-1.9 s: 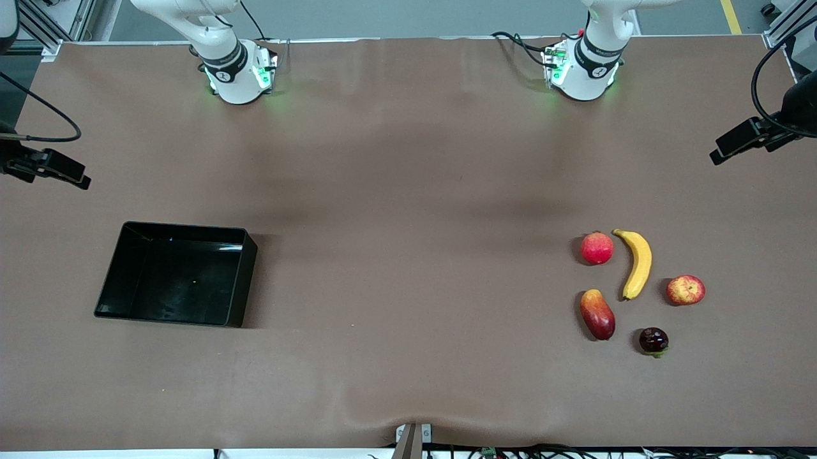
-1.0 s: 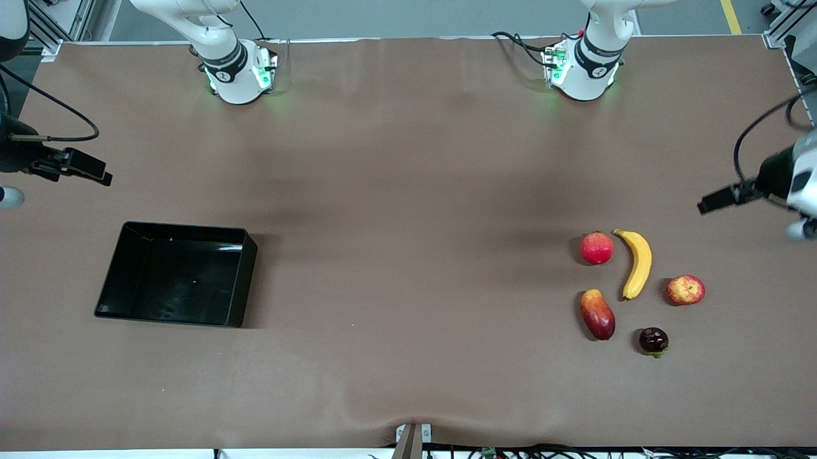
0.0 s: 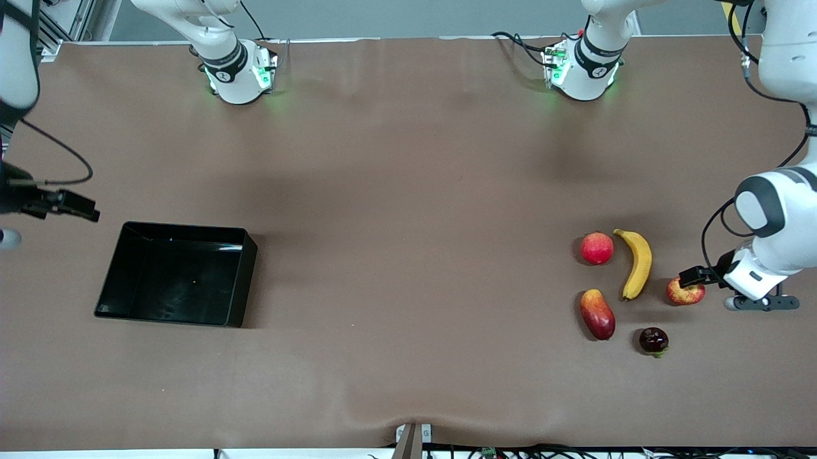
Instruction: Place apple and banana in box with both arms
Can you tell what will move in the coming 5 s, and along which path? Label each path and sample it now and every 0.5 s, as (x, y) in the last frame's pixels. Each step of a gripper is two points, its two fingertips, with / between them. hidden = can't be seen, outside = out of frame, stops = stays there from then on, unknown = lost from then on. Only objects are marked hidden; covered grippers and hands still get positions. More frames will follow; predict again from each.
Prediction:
black box: (177, 274) (177, 274) (177, 274) (175, 274) (175, 274) (175, 274) (182, 274) (198, 253) (244, 220) (289, 229) (356, 237)
red-yellow apple: (686, 289) (686, 289) (685, 289) (682, 289) (683, 289) (693, 285) (715, 266) (727, 256) (702, 256) (638, 253) (571, 246)
robot's left gripper: (683, 285)/(719, 285) (669, 288)/(703, 288) (671, 290)/(705, 290) (671, 291)/(706, 292) (668, 290)/(699, 291) (676, 286)/(705, 289) (699, 270)/(730, 270) (711, 260)/(743, 257) (688, 261)/(722, 257) (627, 260)/(659, 254) (543, 252)/(575, 244)
robot's right gripper: (47, 214)/(96, 217) (66, 251)/(109, 255) (89, 279)/(128, 281) (96, 288)/(130, 288) (90, 285)/(124, 285) (112, 280)/(134, 280) (123, 283)/(125, 283) (131, 274)/(132, 273) (185, 257)/(186, 256) (227, 252)/(229, 251) (285, 252)/(287, 252)

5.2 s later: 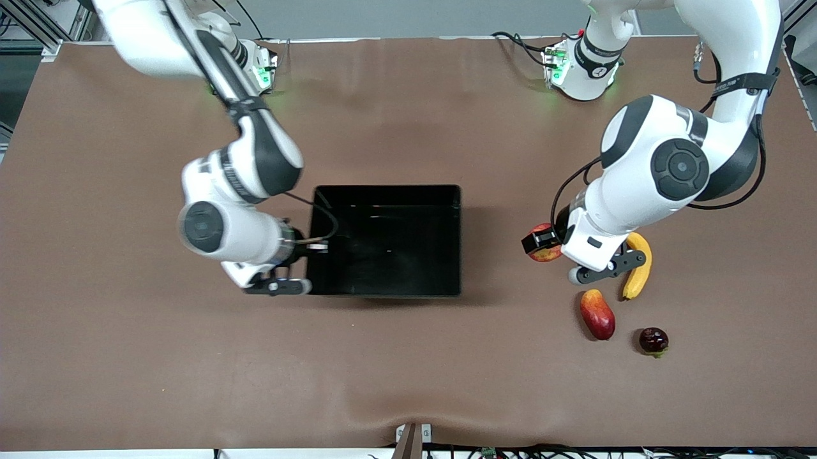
black box: (384, 241) (441, 235) (476, 226) stops
red-yellow apple: (545, 242) (530, 235) (508, 227) stops
yellow banana: (637, 261) (637, 261) (637, 261) (637, 261) (637, 261) (637, 261) (637, 261) (637, 261) (637, 261) (650, 261) (603, 236)
robot's left gripper: (529, 249)/(561, 239) (512, 240)/(542, 228) (496, 232)/(523, 221) (497, 228)/(522, 216) (496, 228)/(520, 217) (498, 239)/(528, 224) (562, 243)/(599, 226) (629, 263)/(665, 257) (630, 265)/(663, 264) (649, 263)/(663, 263) (619, 228)/(635, 228)
robot's right gripper: (317, 252)/(319, 252) (379, 239)/(381, 239) (407, 224)/(420, 225) (389, 231)/(423, 233) (337, 254)/(374, 253) (244, 262)/(283, 253) (159, 236)/(202, 230) (74, 194)/(123, 192) (59, 171)/(109, 169) (63, 172)/(114, 169) (51, 174)/(101, 170)

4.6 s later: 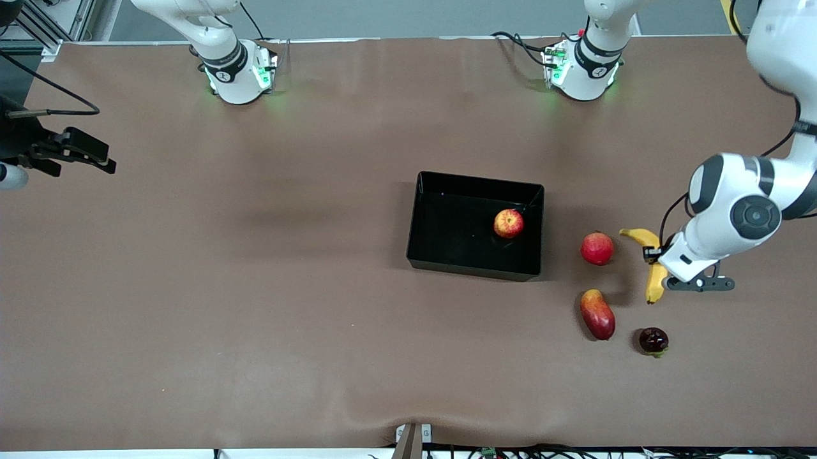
yellow banana: (652, 261) (596, 232) (545, 223) (498, 228) (450, 233) stops
robot's left gripper: (651, 261)/(666, 261) (609, 225)/(625, 225) (510, 213)/(524, 210) (464, 225)/(477, 220) (446, 232)/(459, 228) (452, 257)/(480, 244) (535, 264)/(575, 248) (619, 250)/(669, 238) (674, 221)/(728, 216) (694, 162)/(747, 159) (688, 128)/(741, 125)
robot's right gripper: (62, 172)/(113, 169) (50, 174)/(101, 170) (57, 185)/(107, 181) (59, 185)/(109, 182) (53, 184)/(102, 182) (41, 174)/(90, 175) (43, 166)/(92, 167) (40, 162)/(90, 163) stops

